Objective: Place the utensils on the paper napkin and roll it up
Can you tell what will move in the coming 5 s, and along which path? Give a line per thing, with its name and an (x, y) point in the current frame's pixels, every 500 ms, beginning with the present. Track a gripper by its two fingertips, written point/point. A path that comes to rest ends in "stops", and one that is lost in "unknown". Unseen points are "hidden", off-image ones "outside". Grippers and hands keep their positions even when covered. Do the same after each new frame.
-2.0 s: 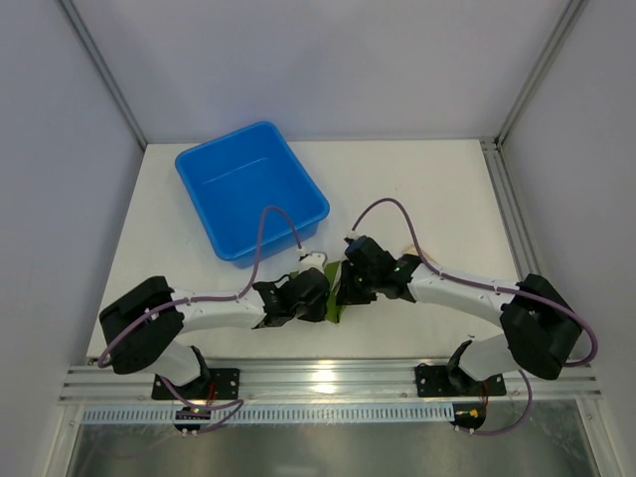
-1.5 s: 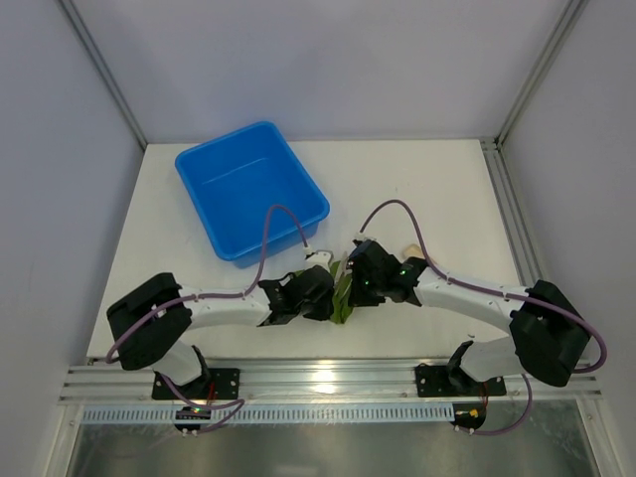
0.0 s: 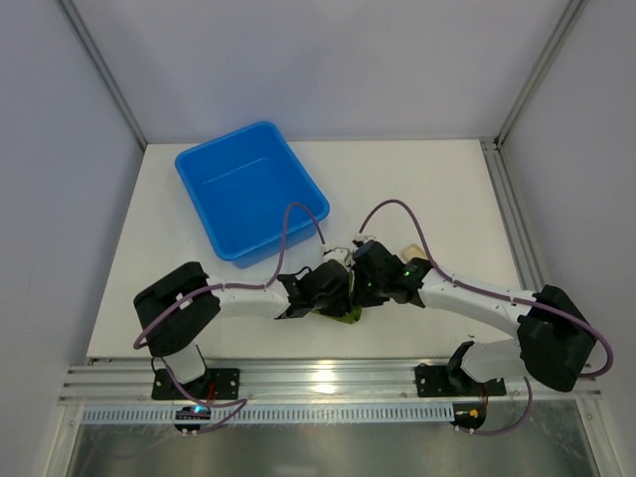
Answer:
robot's left gripper: (347, 308)/(350, 309) (344, 306)/(347, 307) (332, 307)/(335, 308) (326, 307)/(330, 307) (325, 307)/(329, 308) (325, 308)/(329, 308) (320, 310)/(324, 310) (315, 305)/(319, 305) (314, 290)/(320, 291) (323, 289)/(327, 289) (321, 292)/(325, 292)
robot's right gripper: (354, 302)/(354, 302) (349, 301)/(349, 301) (347, 302)/(347, 302) (339, 300)/(339, 300) (334, 300)/(334, 300) (328, 300)/(333, 300) (322, 301)/(330, 300) stops

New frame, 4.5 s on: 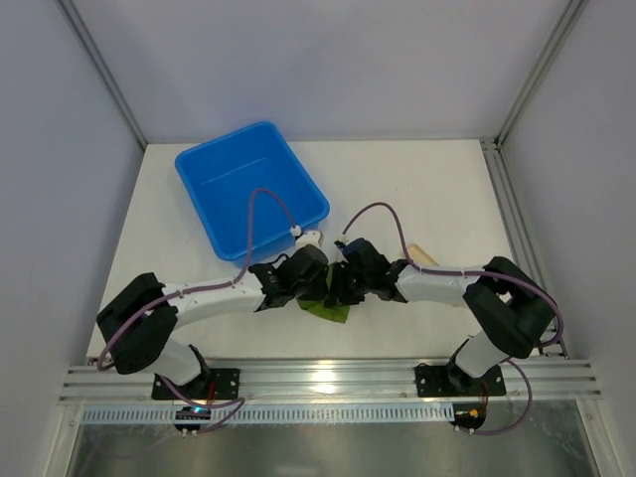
robot's right gripper: (326, 304)/(327, 304) (325, 304)/(330, 304) (337, 306)/(337, 306) (335, 312)/(335, 312) (335, 315)/(335, 315) (339, 318)/(339, 318) (340, 314)/(340, 314) (340, 321)/(340, 321) (338, 321)/(338, 321) (338, 321)/(338, 321) (338, 308)/(338, 308)

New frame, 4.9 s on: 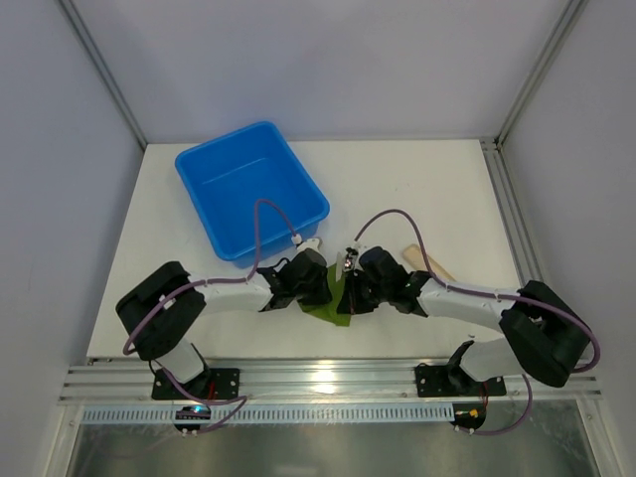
robot's left gripper: (326, 297)/(330, 296) (327, 297)/(330, 296) (328, 297)/(330, 297) (328, 297)/(328, 297) (328, 297)/(328, 297) (328, 297)/(328, 297) (329, 297)/(329, 297) (328, 297)/(328, 297) (296, 286)/(314, 284) (290, 289)/(303, 287) (302, 287)/(303, 287)
robot's right gripper: (338, 310)/(338, 310) (345, 287)/(345, 287) (342, 279)/(342, 279) (352, 280)/(352, 280) (354, 280)/(354, 280) (347, 285)/(347, 285) (340, 288)/(340, 288) stops

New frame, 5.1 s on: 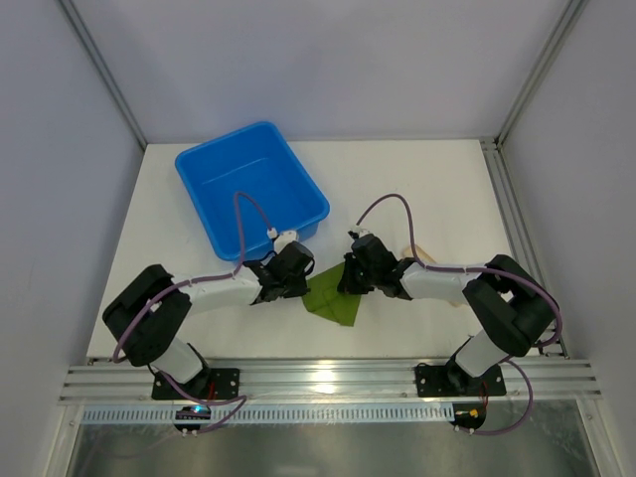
robot's left gripper: (303, 287)/(303, 287) (311, 288)/(311, 288) (318, 293)/(319, 293) (303, 303)/(315, 302) (323, 300)/(327, 300) (334, 307)/(334, 307) (337, 307)/(337, 307) (337, 307)/(337, 307) (336, 307)/(336, 307) (325, 303)/(335, 302) (294, 290)/(309, 288)
robot's right gripper: (339, 288)/(339, 288) (339, 289)/(339, 289) (343, 300)/(343, 300) (344, 304)/(344, 304) (340, 301)/(340, 301) (341, 302)/(341, 302) (341, 304)/(341, 304) (345, 321)/(345, 321) stops

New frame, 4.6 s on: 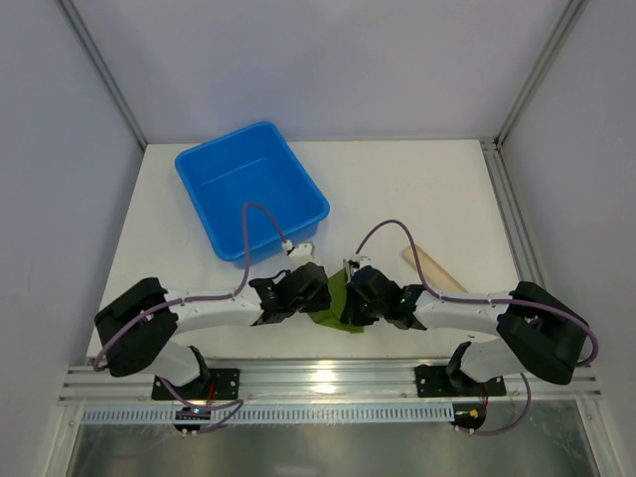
green paper napkin: (338, 302) (338, 302) (339, 302) (339, 302) (339, 302) (344, 301) (350, 301) (354, 301) stops
robot's left gripper: (316, 298)/(330, 297) (291, 292)/(306, 290) (302, 301)/(312, 299) (302, 303)/(312, 301) (308, 304)/(308, 304) (319, 292)/(319, 292) (336, 289)/(336, 289) (348, 292)/(349, 292) (349, 293)/(349, 293) (348, 293)/(349, 293) (356, 289)/(356, 289)
robot's right gripper: (343, 318)/(343, 318) (345, 319)/(345, 319) (346, 319)/(346, 319) (346, 319)/(346, 319) (346, 319)/(346, 319) (347, 319)/(347, 319) (351, 320)/(351, 320) (353, 322)/(353, 322) (352, 319)/(352, 319) (358, 317)/(358, 317) (357, 321)/(357, 321)

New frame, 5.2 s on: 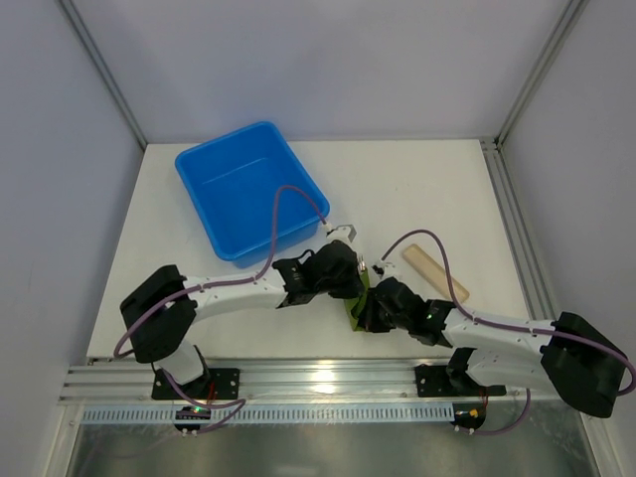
robot's left gripper: (364, 289)/(364, 289) (368, 290)/(368, 290) (372, 288)/(372, 288) (374, 291)/(374, 291) (374, 288)/(374, 288) (372, 287)/(373, 287) (373, 287)/(374, 287) (376, 287)/(376, 287) (362, 280)/(374, 281) (342, 293)/(350, 294) (321, 311)/(325, 311)
robot's right gripper: (357, 321)/(357, 321) (369, 312)/(373, 312) (364, 307)/(375, 308) (362, 304)/(374, 305) (361, 300)/(373, 301) (360, 300)/(372, 300) (360, 298)/(370, 297) (364, 296)/(366, 296) (371, 294)/(371, 294) (372, 298)/(372, 298) (345, 297)/(351, 296)

